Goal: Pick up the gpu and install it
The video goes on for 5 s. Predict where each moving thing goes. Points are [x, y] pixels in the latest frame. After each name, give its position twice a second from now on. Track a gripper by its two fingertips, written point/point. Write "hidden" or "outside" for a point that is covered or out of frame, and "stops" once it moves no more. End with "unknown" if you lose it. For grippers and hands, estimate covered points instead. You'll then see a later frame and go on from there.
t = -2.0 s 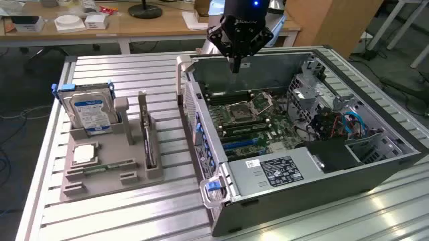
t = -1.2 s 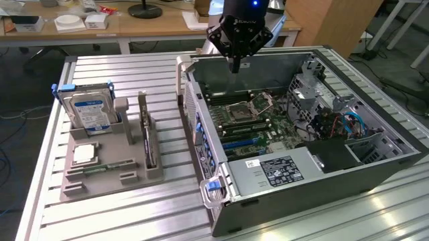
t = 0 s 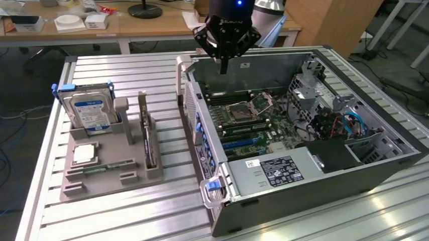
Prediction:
gripper: [221, 72]/[221, 72] [218, 72]/[217, 72] [214, 73]/[214, 73] [211, 73]/[211, 73] [208, 73]/[208, 73] [206, 74]/[206, 74] [203, 74]/[203, 74] [200, 74]/[200, 74] [198, 74]/[198, 74] [196, 74]/[196, 74] [195, 75]/[194, 75]

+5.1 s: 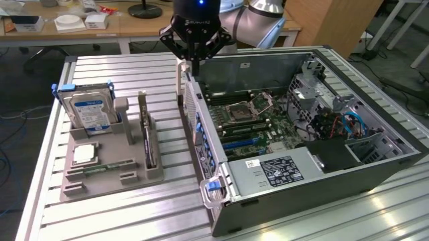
gripper: [194, 75]/[194, 75] [192, 75]/[192, 75] [190, 75]/[190, 75] [186, 75]/[186, 75] [182, 76]/[182, 76] [179, 76]/[179, 76] [175, 76]/[175, 76] [172, 77]/[172, 77] [169, 77]/[169, 77] [166, 77]/[166, 77] [163, 77]/[163, 77]

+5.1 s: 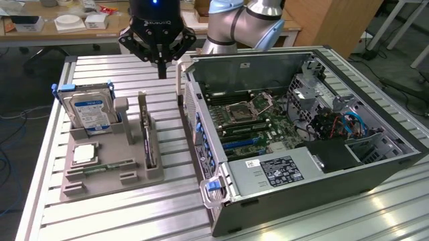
gripper: [162, 78]/[162, 78] [152, 79]/[152, 79] [149, 79]/[149, 79] [145, 79]/[145, 79] [142, 79]/[142, 79] [138, 80]/[138, 80] [134, 80]/[134, 80] [132, 80]/[132, 80] [132, 80]/[132, 80] [133, 80]/[132, 80] [137, 80]/[127, 81]

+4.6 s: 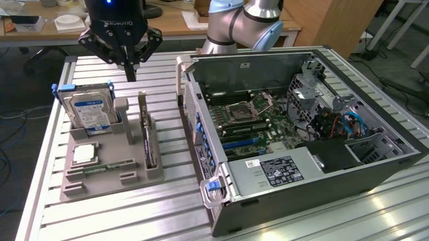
gripper: [133, 80]/[132, 80] [138, 80]/[127, 81] [142, 79]/[122, 81] [144, 79]/[120, 82] [145, 85]/[122, 88] [145, 89]/[122, 92] [147, 93]/[120, 97] [149, 96]/[119, 100] [150, 99]/[120, 103] [150, 103]/[122, 106] [151, 107]/[122, 110]

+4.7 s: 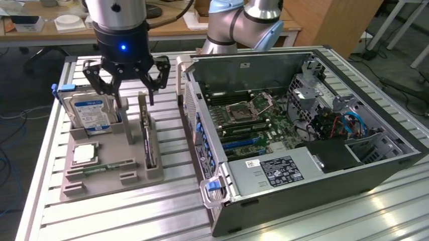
gripper: [151, 104]/[122, 108] [151, 109]/[123, 112] [152, 112]/[124, 115] [153, 115]/[126, 118] [154, 118]/[127, 121] [154, 120]/[127, 124] [155, 124]/[128, 127] [157, 132]/[132, 136] [158, 135]/[133, 139] stops

